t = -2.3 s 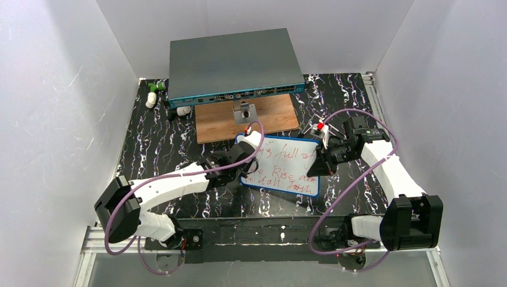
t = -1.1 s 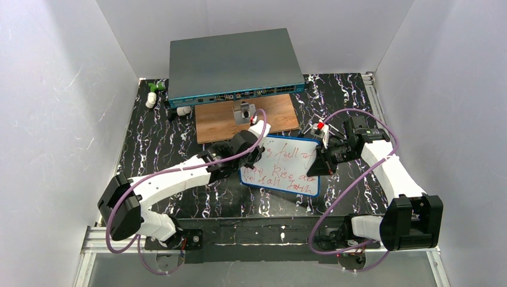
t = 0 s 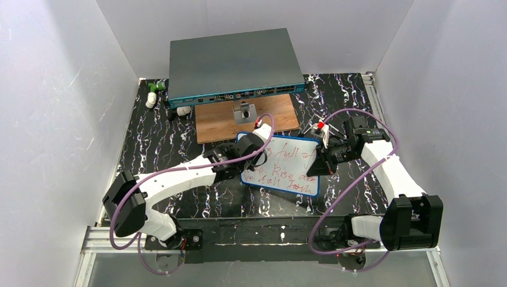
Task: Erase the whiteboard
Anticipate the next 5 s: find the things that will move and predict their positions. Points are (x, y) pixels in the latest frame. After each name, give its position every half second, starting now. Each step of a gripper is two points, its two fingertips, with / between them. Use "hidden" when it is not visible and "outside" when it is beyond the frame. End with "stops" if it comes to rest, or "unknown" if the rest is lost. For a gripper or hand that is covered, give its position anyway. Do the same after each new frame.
robot's left gripper: (252, 153)/(253, 154) (250, 145)/(251, 146) (245, 145)/(246, 146) (257, 144)/(258, 145) (252, 149)/(253, 149) (253, 160)/(254, 161) (247, 166)/(248, 167) (247, 167)/(248, 167) (249, 171)/(250, 172) (248, 167)/(249, 168) (252, 165)/(253, 166)

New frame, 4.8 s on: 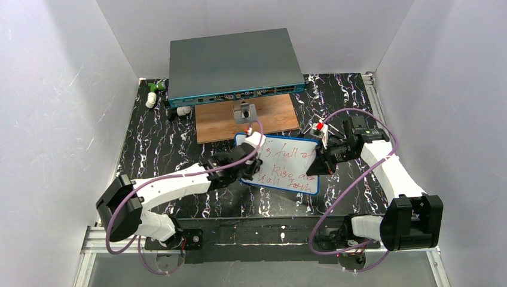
robot's left gripper: (252, 165)/(253, 165) (253, 166)/(254, 166) (245, 167)/(246, 167) (256, 167)/(257, 168) (259, 154)/(260, 154) (263, 156)/(264, 157) (264, 144)/(265, 144) (261, 159)/(262, 160) (261, 166)/(261, 167) (265, 151)/(266, 151) (261, 166)/(262, 166)

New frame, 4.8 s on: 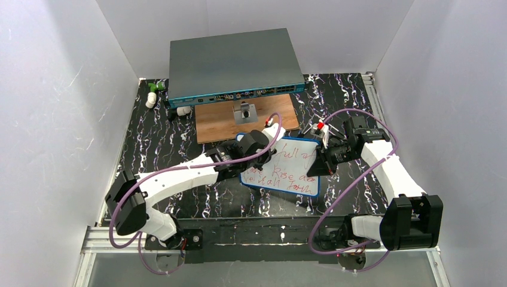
robot's left gripper: (264, 152)/(265, 153) (264, 169)/(265, 170) (268, 154)/(269, 155) (262, 151)/(263, 152) (265, 160)/(266, 161) (276, 151)/(276, 152) (280, 144)/(281, 145) (272, 165)/(273, 166) (280, 156)/(281, 157) (288, 142)/(289, 144) (272, 154)/(274, 155)

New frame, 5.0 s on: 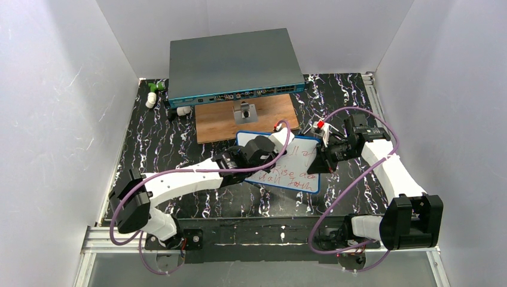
robot's left gripper: (274, 152)/(275, 153) (274, 153)/(274, 154) (285, 152)/(286, 153) (283, 168)/(284, 169) (267, 151)/(268, 152) (287, 165)/(288, 166) (256, 182)/(257, 183) (238, 173)/(240, 174) (288, 150)/(289, 150) (309, 159)/(310, 160) (292, 143)/(293, 144)

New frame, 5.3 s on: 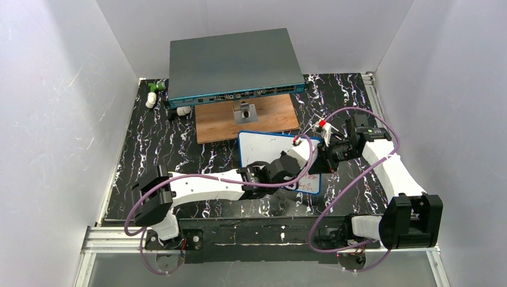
blue-framed whiteboard: (280, 163) (281, 163) (286, 159) (288, 159) (288, 159) (287, 159) (283, 159) (277, 156) (273, 160) (268, 165) (268, 165)
green eraser: hidden (253, 163) (237, 185) hidden hidden hidden (246, 189) stops
robot's left gripper: (296, 164)/(297, 165) (257, 162)/(258, 162) (240, 192)/(242, 192) (246, 190)/(253, 192) (244, 186)/(257, 190) (238, 181)/(255, 186) (225, 166)/(240, 170) (232, 159)/(243, 164) (239, 155)/(245, 162) (243, 155)/(245, 161) (244, 160)/(244, 160)

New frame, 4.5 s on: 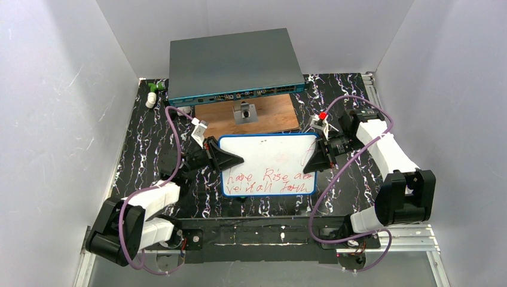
blue-framed whiteboard: (268, 165) (268, 164) (268, 164) (264, 164) (256, 164) (248, 164) (243, 161) (243, 161) (242, 159) (236, 149) (234, 146)
robot's left gripper: (244, 160)/(244, 160) (244, 158)/(244, 162) (241, 157)/(241, 160) (241, 158)/(241, 158) (231, 156)/(231, 156) (228, 154)/(228, 154) (226, 152)/(226, 152) (226, 154)/(226, 154) (224, 153)/(224, 153) (220, 146)/(220, 146) (217, 149)/(217, 149)
robot's right gripper: (303, 171)/(303, 170) (303, 171)/(303, 171) (303, 171)/(303, 171) (303, 171)/(302, 170) (317, 147)/(319, 139) (304, 195)/(300, 176) (290, 205)/(280, 188) (277, 212)/(264, 196) (260, 209)/(248, 194) (252, 204)/(241, 190) (249, 201)/(240, 188)

